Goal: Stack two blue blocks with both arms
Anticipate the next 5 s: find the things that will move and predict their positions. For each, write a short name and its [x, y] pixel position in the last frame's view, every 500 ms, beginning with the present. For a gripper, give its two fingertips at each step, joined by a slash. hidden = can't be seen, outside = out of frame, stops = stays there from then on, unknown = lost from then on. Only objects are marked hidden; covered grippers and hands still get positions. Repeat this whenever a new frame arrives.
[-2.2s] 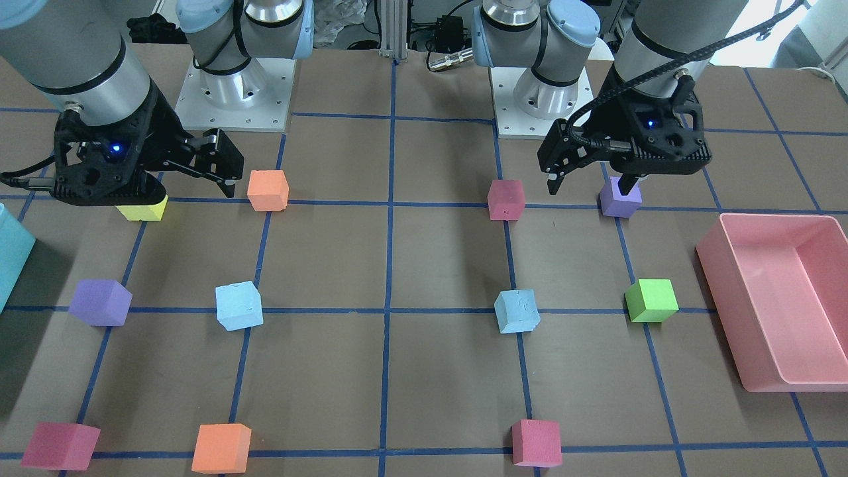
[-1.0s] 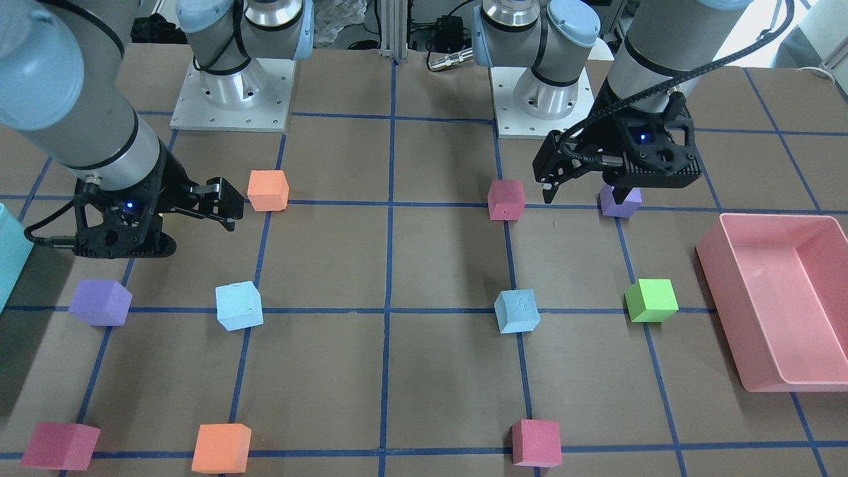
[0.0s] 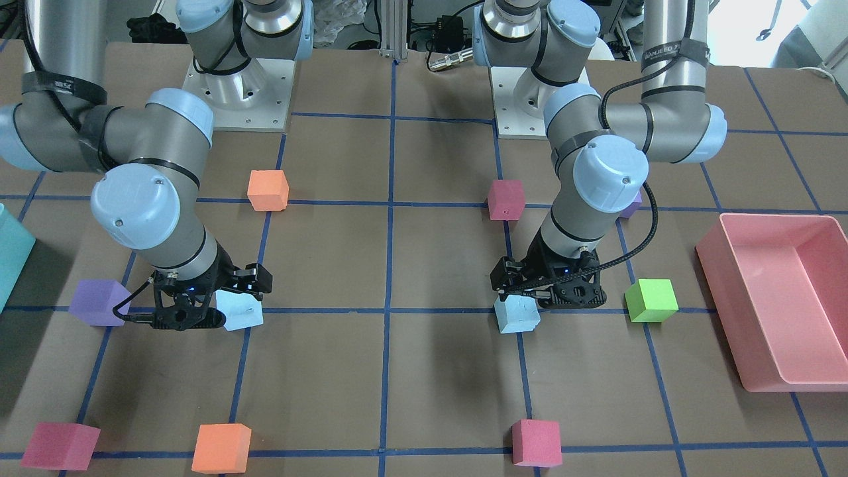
light blue block: [238, 305] [238, 305] [238, 307] [238, 311] [281, 367] [313, 377] [344, 380] [374, 384] [379, 384] [379, 384] hidden
light blue block: [517, 311] [517, 311] [517, 311] [517, 311] [517, 311] [518, 317] [520, 323] [522, 329] [524, 334] [514, 341] [455, 355]
robot's left gripper: [554, 295]/[505, 296] [536, 306]/[490, 307] [543, 307]/[497, 310] [537, 307]/[492, 309] [538, 308]/[492, 311] [534, 311]/[496, 312] [531, 317]/[505, 318] [536, 326]/[510, 328] [540, 332]/[513, 333] [537, 337]/[509, 338] [494, 346]/[465, 349]
robot's right gripper: [259, 295]/[206, 296] [263, 301]/[212, 303] [265, 301]/[217, 303] [256, 309]/[224, 308] [294, 357]/[260, 353] [368, 387]/[335, 383] [390, 380]/[358, 378] [393, 379]/[362, 377] [403, 378]/[358, 375] [398, 371]/[345, 368] [324, 340]/[265, 335]

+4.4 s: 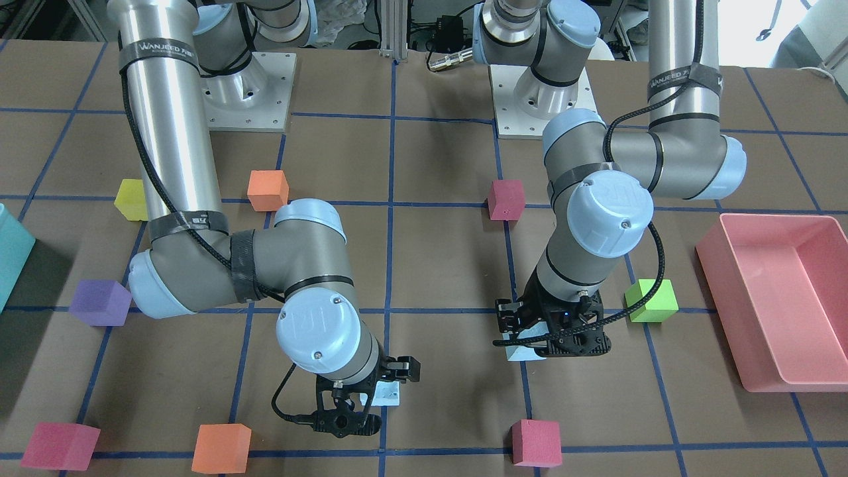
light blue block: [526, 338] [467, 352] [408, 367] [380, 373] stops
robot's left gripper: [541, 336]/[513, 337] [506, 343]/[477, 345] [446, 369]/[416, 372] [402, 378]/[372, 380] [396, 373]/[366, 375] [395, 373]/[366, 376] [402, 375]/[354, 379] [457, 366]/[394, 369] [583, 268]/[514, 267] [625, 156]/[554, 152] [622, 166]/[555, 165]
robot's right gripper: [402, 375]/[350, 372] [347, 350]/[290, 344] [254, 277]/[190, 277] [225, 227]/[159, 223] [216, 211]/[149, 207] [216, 188]/[148, 183] [224, 172]/[159, 168] [234, 167]/[169, 165] [243, 166]/[178, 165] stops

